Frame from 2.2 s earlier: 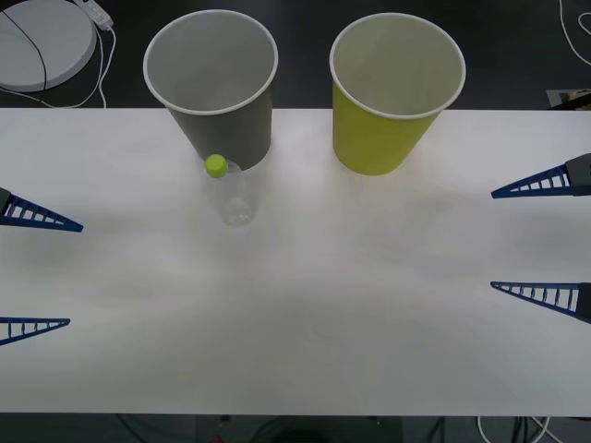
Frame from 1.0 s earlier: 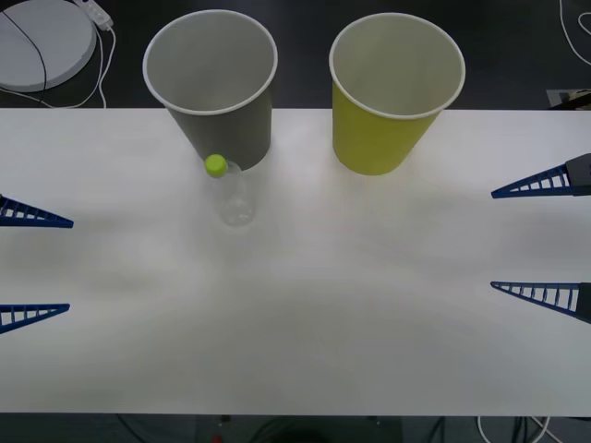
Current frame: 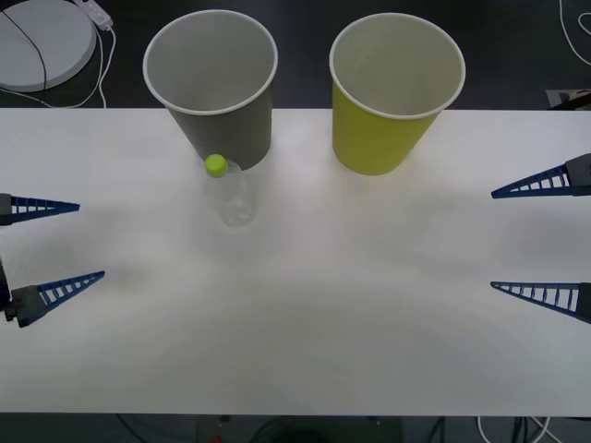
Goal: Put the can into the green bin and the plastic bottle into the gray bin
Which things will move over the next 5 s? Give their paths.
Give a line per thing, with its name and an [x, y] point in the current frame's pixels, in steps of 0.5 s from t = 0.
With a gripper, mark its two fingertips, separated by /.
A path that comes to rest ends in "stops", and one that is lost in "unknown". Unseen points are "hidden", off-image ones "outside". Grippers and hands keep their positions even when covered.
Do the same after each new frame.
robot's left gripper: [105, 272]/[82, 211] [138, 258]/[108, 204] [158, 255]/[126, 203] [181, 247]/[148, 197] [193, 238]/[159, 189] [205, 227]/[170, 180] [229, 218]/[194, 173] [242, 210]/[208, 166] [250, 206]/[216, 162] [258, 200]/[223, 157] [259, 197]/[228, 159]

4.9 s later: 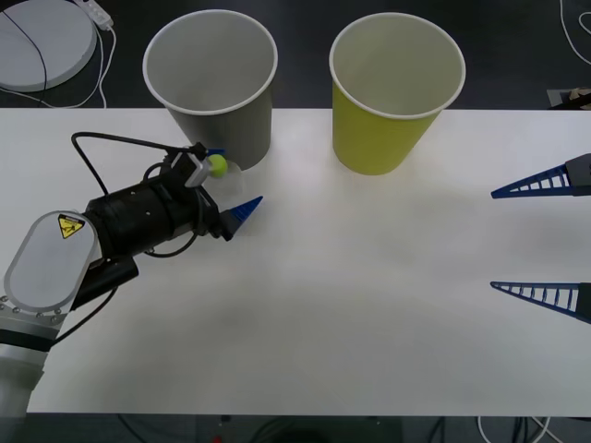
clear plastic bottle with green cap: [230, 191] [228, 189] [226, 190] [219, 201] [201, 209] [172, 199] [143, 189] [112, 173] [79, 151] [47, 109] [44, 70]
robot's left gripper: [260, 199]/[226, 157] [248, 184]/[240, 174] [246, 186]/[241, 180] [237, 197]/[232, 191] [223, 203]/[218, 197] [210, 188]/[204, 182] [177, 182]/[170, 175] [136, 176]/[129, 169] [108, 150]/[101, 143] [76, 111]/[70, 103] [70, 70]/[64, 62]

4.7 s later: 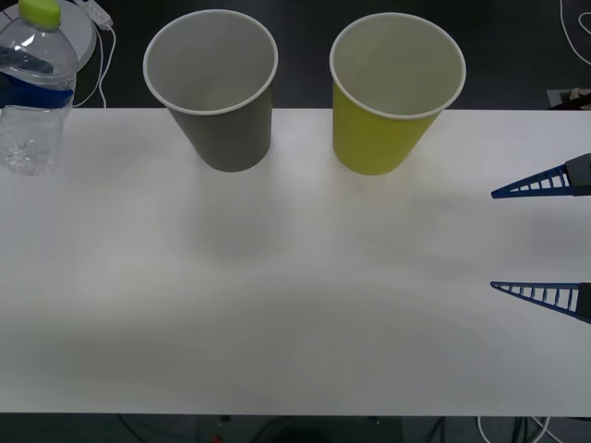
clear plastic bottle with green cap: [35, 86] [52, 56] [70, 21] [105, 8] [145, 0] [182, 0] [203, 14] [217, 48] [231, 81] [235, 90] [235, 90]
robot's left gripper: [68, 89]/[61, 81] [80, 57]/[74, 49] [102, 23]/[96, 15] [140, 2]/outside outside outside outside outside [253, 0]/outside [237, 7]/outside [194, 35]/outside

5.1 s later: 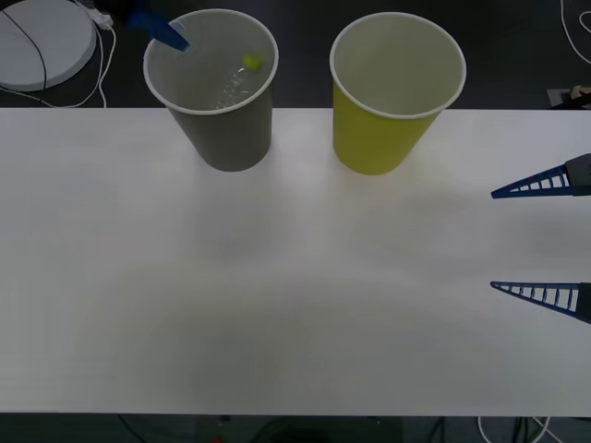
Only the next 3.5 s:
robot's left gripper: [183, 45]/outside [156, 76]/[130, 24] [140, 116]/[117, 58] [119, 164]/[109, 100] [107, 211]/[107, 139] [81, 248]/[90, 170] [68, 277]/[81, 193] [69, 281]/[82, 196]

